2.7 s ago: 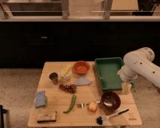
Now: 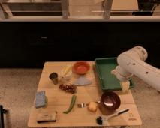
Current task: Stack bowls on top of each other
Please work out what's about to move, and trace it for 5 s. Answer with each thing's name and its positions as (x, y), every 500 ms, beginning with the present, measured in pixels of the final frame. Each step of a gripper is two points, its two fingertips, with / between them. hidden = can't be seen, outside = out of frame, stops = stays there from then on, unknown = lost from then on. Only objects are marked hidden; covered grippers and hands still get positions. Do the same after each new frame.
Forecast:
robot's right gripper: (122, 90)/(112, 73) (129, 94)/(114, 79) (133, 97)/(114, 86) (133, 100)/(113, 92) (132, 102)/(112, 95) (132, 102)/(112, 95) (130, 103)/(110, 96) (129, 103)/(110, 96) (129, 103)/(109, 96) stops

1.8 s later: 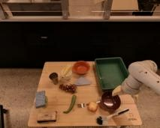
robot's right gripper: (133, 102)/(113, 95) (132, 102)/(112, 95) (130, 102)/(110, 95) (130, 103)/(110, 96) (130, 104)/(110, 97) (129, 104)/(109, 97) (128, 104)/(109, 97) (128, 105)/(109, 97) (128, 105)/(109, 97) (128, 105)/(109, 97) (129, 104)/(111, 99)

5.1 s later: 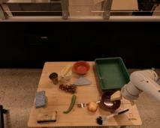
dark maroon bowl: (111, 101) (111, 100) (111, 100) (111, 99) (111, 99) (111, 99) (111, 98) (111, 98) stops
robot's right gripper: (129, 104)/(111, 100) (128, 104)/(111, 104) (127, 102)/(111, 102) (126, 102)/(110, 100) (124, 103)/(109, 102) (122, 102)/(111, 101) (122, 103)/(113, 102) (121, 101)/(116, 100) (122, 100)/(115, 99) (123, 98)/(116, 98) (123, 97)/(114, 96)

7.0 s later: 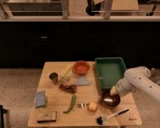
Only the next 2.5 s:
robot's right gripper: (121, 95)/(109, 94) (125, 97)/(109, 96) (125, 101)/(109, 99) (119, 102)/(112, 101) (116, 101)/(115, 101) (116, 101)/(115, 101)

